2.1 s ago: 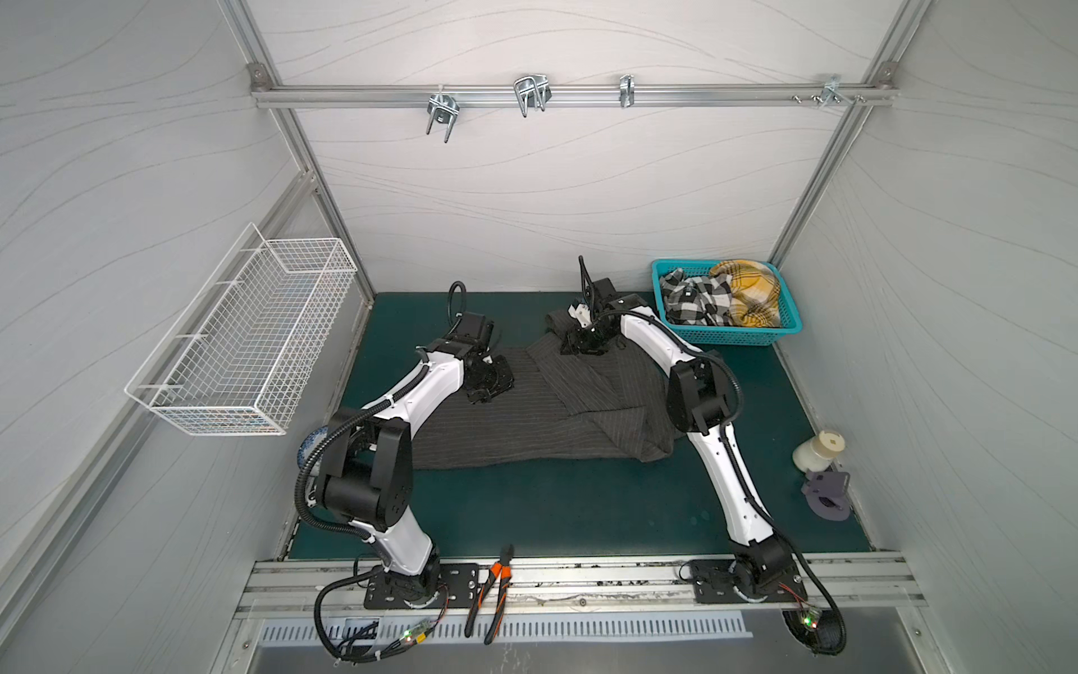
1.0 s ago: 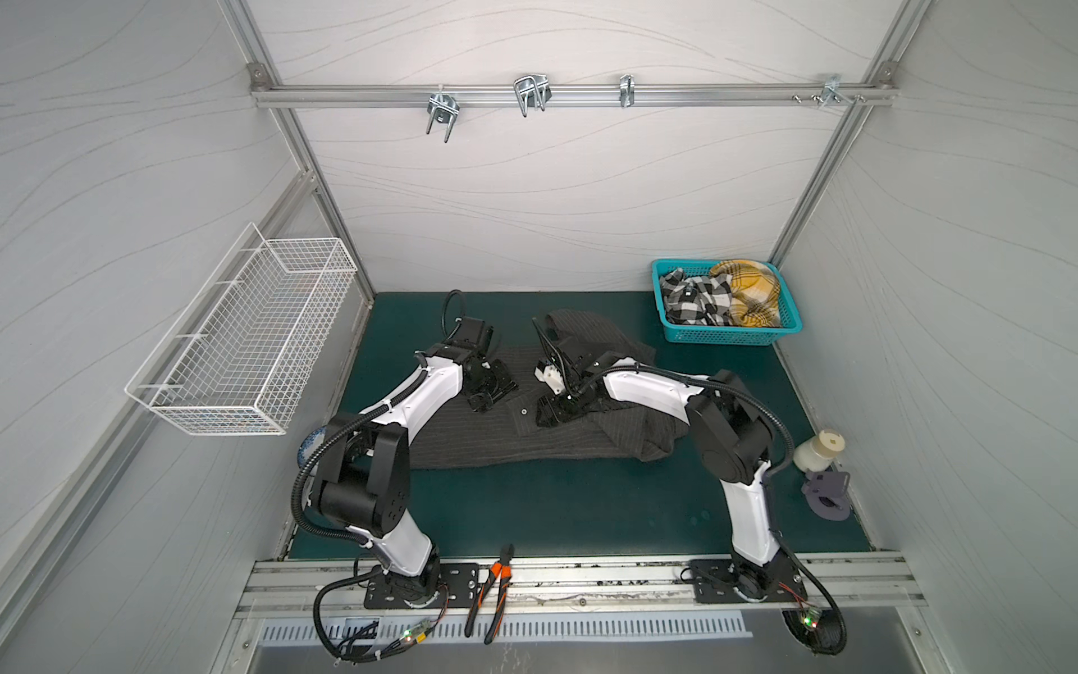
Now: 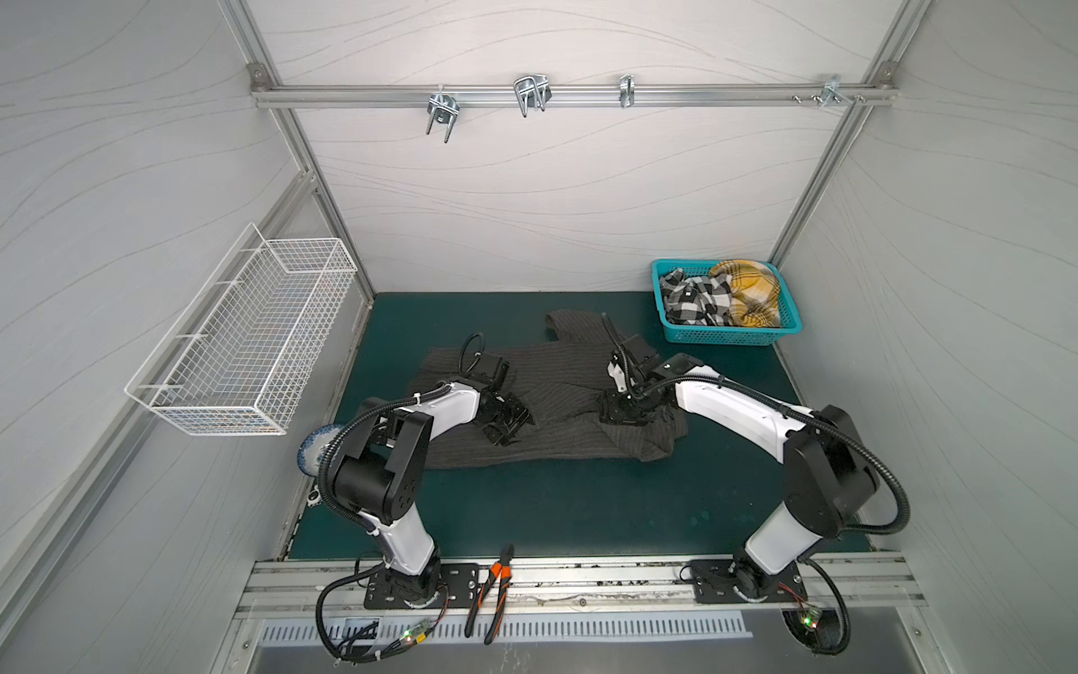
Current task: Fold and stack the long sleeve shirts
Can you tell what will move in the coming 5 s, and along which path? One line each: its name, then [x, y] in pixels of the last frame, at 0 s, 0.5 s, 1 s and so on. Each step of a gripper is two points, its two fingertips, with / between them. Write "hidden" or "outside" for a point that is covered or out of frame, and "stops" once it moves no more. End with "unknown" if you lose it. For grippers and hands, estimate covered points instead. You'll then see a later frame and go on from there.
dark gray striped shirt: [547, 401] [547, 401] [547, 393] [547, 392] [542, 387] [542, 384] [542, 377] [542, 376] [542, 389] stops
robot's left gripper: [522, 437]/[534, 424] [523, 438]/[535, 424] [528, 422]/[537, 412] [530, 403]/[530, 403] [489, 332]/[489, 332] [486, 298]/[487, 298] [504, 265]/[504, 265] [510, 259]/[510, 259] [461, 338]/[461, 338] [442, 406]/[442, 406] [416, 394]/[418, 391]
robot's right gripper: [602, 418]/[616, 419] [608, 423]/[623, 424] [612, 425]/[626, 427] [611, 421]/[630, 425] [582, 428]/[609, 447] [605, 399]/[625, 428] [627, 385]/[637, 419] [631, 392]/[633, 403] [635, 396]/[635, 396] [626, 422]/[626, 422] [621, 418]/[621, 418]

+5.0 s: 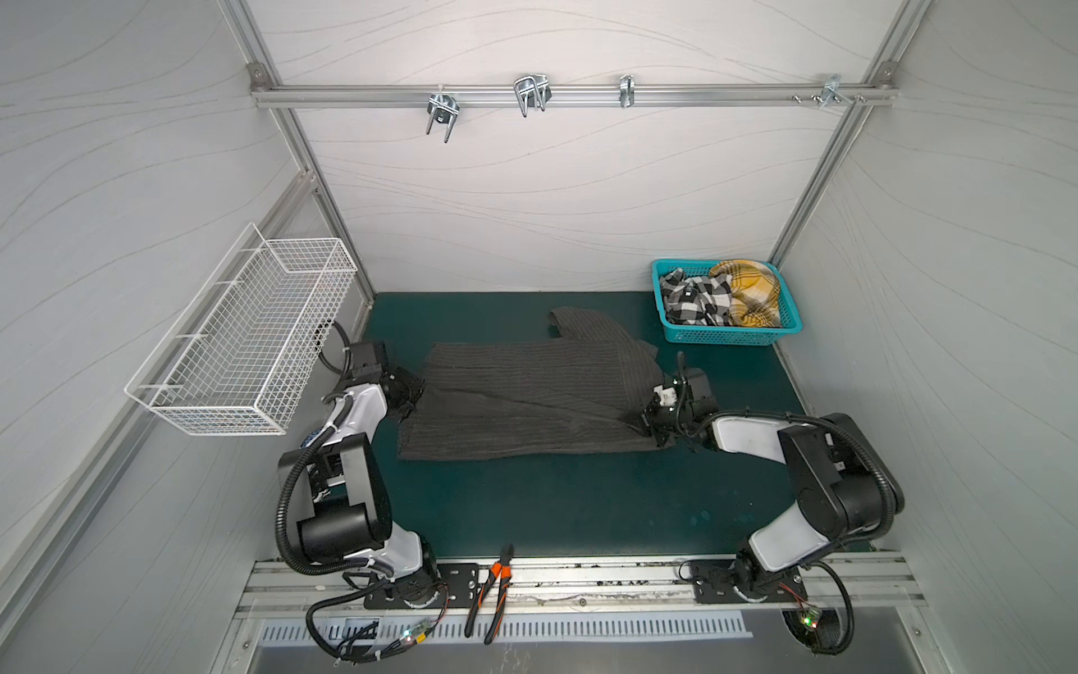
dark gray striped shirt: [542, 393] [542, 393] [542, 393] [542, 393] [542, 393] [544, 393] [545, 405] [551, 417] stops
robot's left gripper: [416, 394]/[418, 391] [407, 457]/[426, 416] [420, 468]/[434, 439] [426, 453]/[426, 453] [420, 458]/[427, 448] [436, 411]/[439, 408] [442, 443]/[442, 443] [438, 407]/[456, 389] [437, 356]/[455, 347] [442, 359]/[453, 355] [448, 360]/[448, 360]
robot's right gripper: [621, 418]/[621, 418] [614, 436]/[614, 436] [613, 432]/[613, 432] [625, 432]/[625, 432] [628, 418]/[640, 434] [635, 402]/[647, 411] [632, 433]/[641, 439] [640, 401]/[657, 412] [642, 370]/[658, 380] [644, 379]/[657, 388] [646, 365]/[661, 376]

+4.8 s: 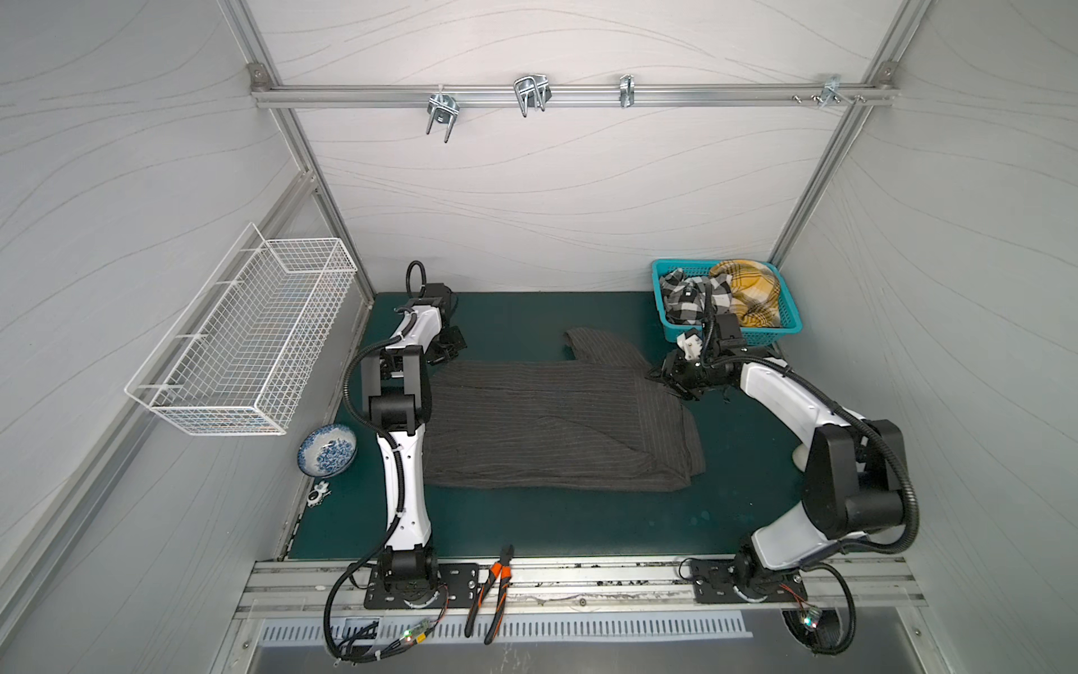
robot's right gripper: [648, 376]/[659, 385] [641, 341]/[655, 349] [635, 343]/[650, 348] [642, 347]/[660, 350] [645, 333]/[660, 336] [649, 309]/[664, 311] [655, 319]/[669, 319] [633, 305]/[645, 304] [648, 320]/[658, 320] [645, 324]/[657, 325] [622, 348]/[638, 347]

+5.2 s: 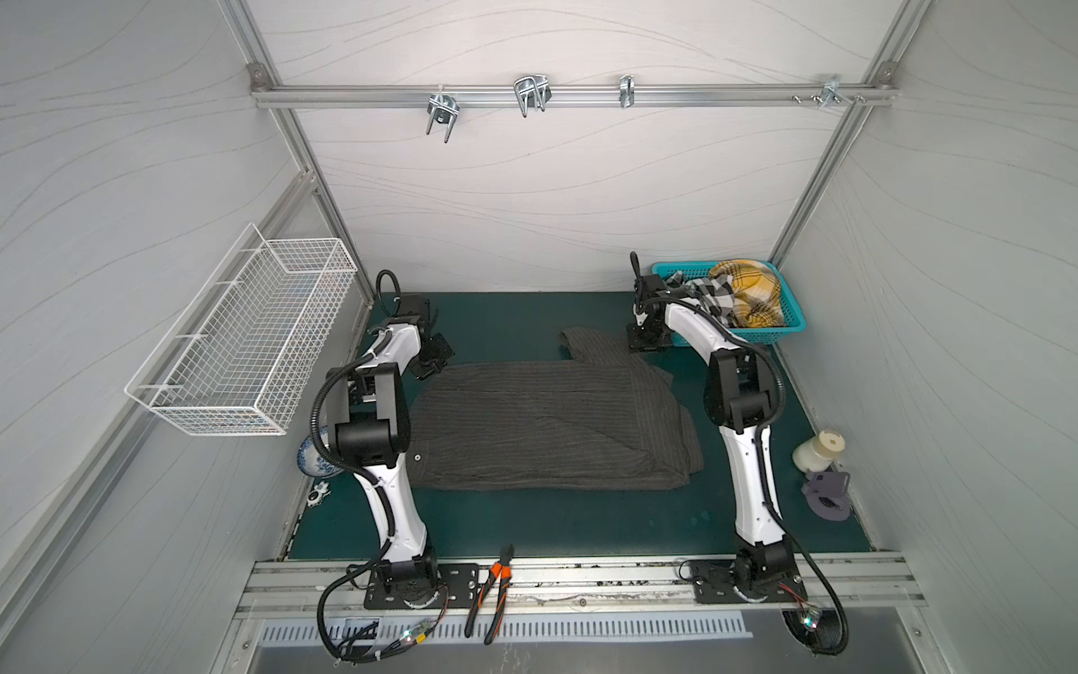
robot's left gripper: [440, 366]/[440, 366] [440, 367]/[440, 366] [441, 369]/[441, 369] [436, 367]/[436, 367] [427, 379]/[427, 379] [425, 414]/[425, 414] [420, 399]/[428, 392] [440, 408]/[440, 408] [439, 407]/[439, 407] [437, 407]/[437, 407] [444, 409]/[446, 408]
robot's right gripper: [630, 350]/[647, 349] [633, 355]/[643, 355] [633, 356]/[636, 356] [643, 350]/[643, 350] [655, 392]/[655, 392] [661, 420]/[661, 420] [634, 387]/[662, 388] [584, 354]/[610, 351] [595, 355]/[606, 355] [594, 360]/[594, 360] [570, 426]/[571, 426]

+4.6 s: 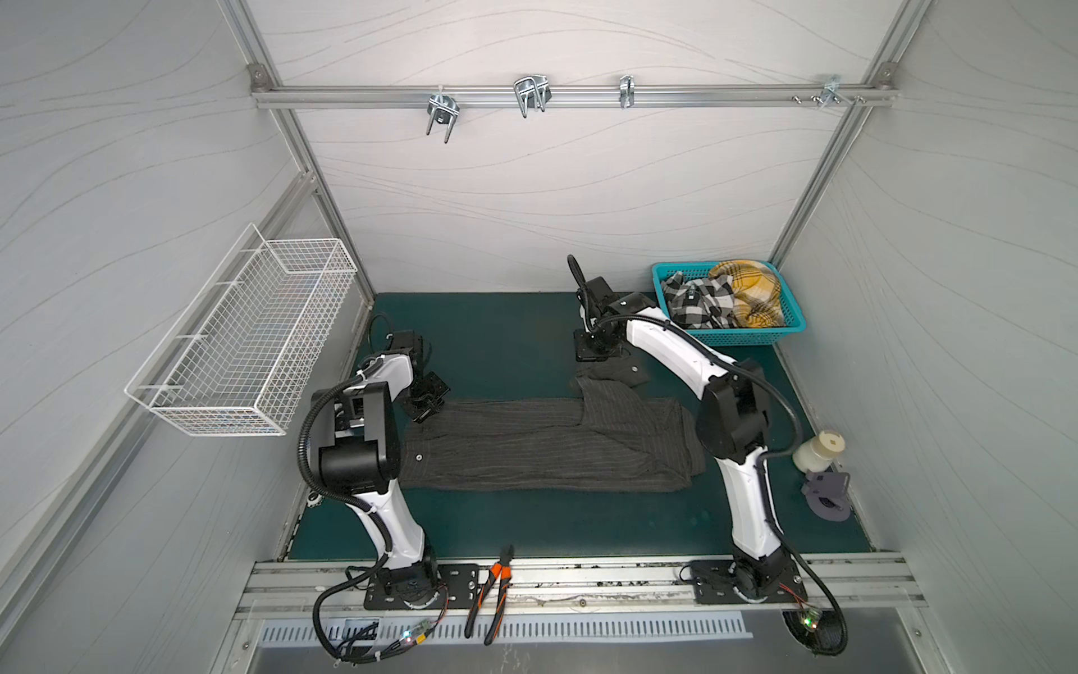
robot's left gripper: [439, 409]/[439, 409] [443, 411]/[449, 405] [470, 400]/[488, 386] [504, 418]/[519, 407] [516, 418]/[526, 410] [524, 397]/[524, 397] [491, 359]/[491, 359] [483, 373]/[483, 373] [481, 387]/[481, 387] [474, 402]/[474, 402] [466, 413]/[466, 413]
robot's right gripper: [585, 356]/[585, 356] [569, 455]/[583, 447] [603, 428]/[628, 424] [630, 431]/[644, 432] [631, 435]/[642, 436] [632, 430]/[652, 433] [649, 415]/[674, 428] [648, 417]/[667, 437] [644, 405]/[657, 423] [643, 386]/[666, 400] [643, 415]/[667, 413]

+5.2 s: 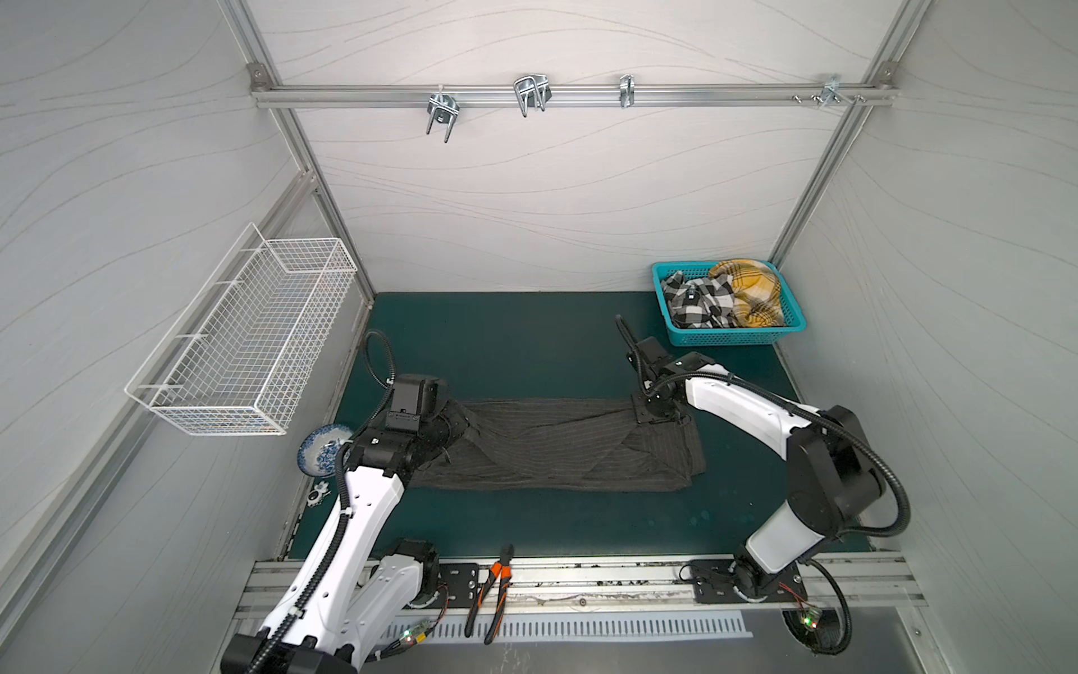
dark gray striped shirt: [552, 443] [554, 442] [555, 441] [556, 441] [556, 441] [556, 441] [555, 440] [552, 440] [544, 434] [529, 424] [515, 418]
robot's left gripper: [460, 420]/[460, 420] [459, 423]/[459, 423] [437, 428]/[437, 428] [438, 422]/[438, 422] [437, 434]/[446, 424] [445, 414]/[453, 406] [455, 423]/[455, 423] [445, 431]/[449, 427] [458, 422]/[458, 422] [457, 433]/[458, 433] [486, 423]/[490, 420]
robot's right gripper: [641, 416]/[661, 412] [650, 413]/[651, 413] [654, 409]/[654, 409] [645, 399]/[645, 399] [637, 404]/[651, 402] [643, 397]/[648, 396] [651, 412]/[652, 412] [618, 417]/[641, 413] [622, 474]/[630, 475] [594, 369]/[605, 371] [596, 425]/[611, 425]

